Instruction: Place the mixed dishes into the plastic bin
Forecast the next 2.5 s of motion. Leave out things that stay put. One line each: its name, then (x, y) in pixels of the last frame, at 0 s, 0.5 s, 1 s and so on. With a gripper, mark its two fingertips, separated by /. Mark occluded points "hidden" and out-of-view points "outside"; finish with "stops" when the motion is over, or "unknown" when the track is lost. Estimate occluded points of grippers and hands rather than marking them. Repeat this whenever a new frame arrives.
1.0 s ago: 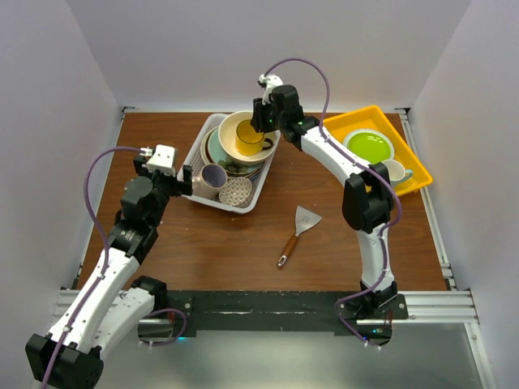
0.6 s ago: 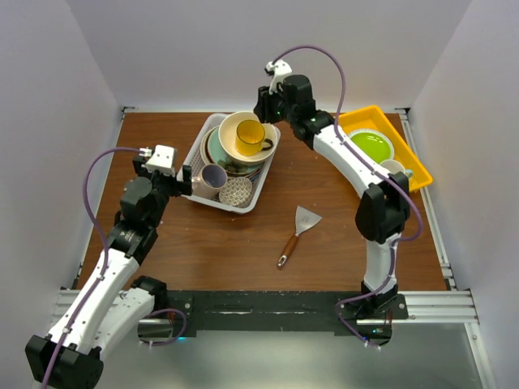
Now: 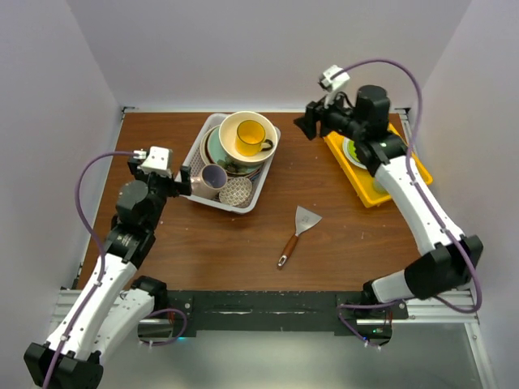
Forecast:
robot's left gripper: (157, 160)/(189, 166) (160, 169)/(192, 173) (154, 167)/(186, 173) (148, 167)/(181, 173) stops
robot's right gripper: (294, 121)/(309, 109) (321, 150)/(345, 128) (340, 145)/(370, 132) (356, 135)/(390, 129) stops

